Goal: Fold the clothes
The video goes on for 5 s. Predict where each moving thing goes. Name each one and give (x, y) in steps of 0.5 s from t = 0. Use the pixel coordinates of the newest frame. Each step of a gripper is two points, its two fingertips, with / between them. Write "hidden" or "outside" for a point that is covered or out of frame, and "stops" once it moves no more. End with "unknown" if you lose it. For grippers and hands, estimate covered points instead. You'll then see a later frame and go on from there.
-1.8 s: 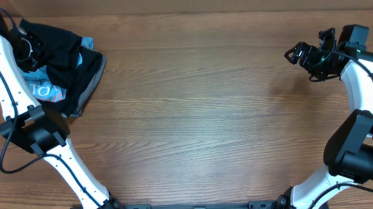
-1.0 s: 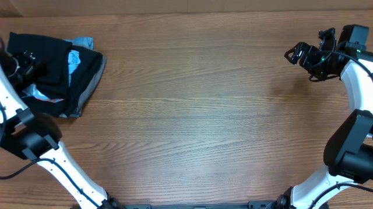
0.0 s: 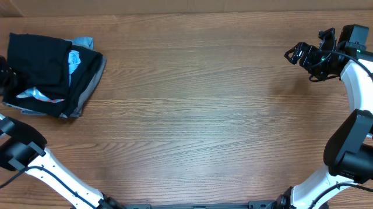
robot's left gripper: (28, 75)/(28, 75) (35, 80)/(35, 80) (51, 64)/(52, 63) (69, 76)/(69, 76) (41, 40)/(41, 40) (30, 46)/(30, 46) (27, 46)/(28, 45) outside outside/(23, 9) outside/(25, 11) outside/(25, 11)
robot's right gripper: (285, 56)/(304, 67) (285, 56)/(304, 67) (285, 56)/(304, 67) (285, 56)/(304, 67) (285, 56)/(304, 67) (285, 56)/(304, 67) (285, 56)/(304, 67) (285, 56)/(304, 67) (285, 56)/(304, 67) (262, 38)/(290, 38) (305, 192)/(344, 146)

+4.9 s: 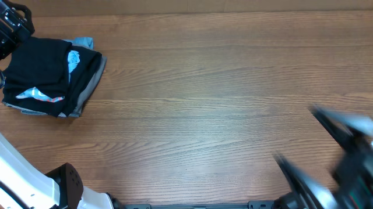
robot's left gripper: outside/(25, 11) outside/(25, 11) outside/(24, 11) outside/(24, 11) outside/(24, 11) outside/(24, 11) (26, 40)/(63, 20) (70, 99)/(101, 83) (96, 100)/(122, 94) (104, 117)/(129, 113) (104, 123)/(134, 123)
robot's right gripper: (279, 155)/(314, 111) (295, 180)/(338, 158) (257, 124)/(291, 108) (250, 124)/(279, 114) stops

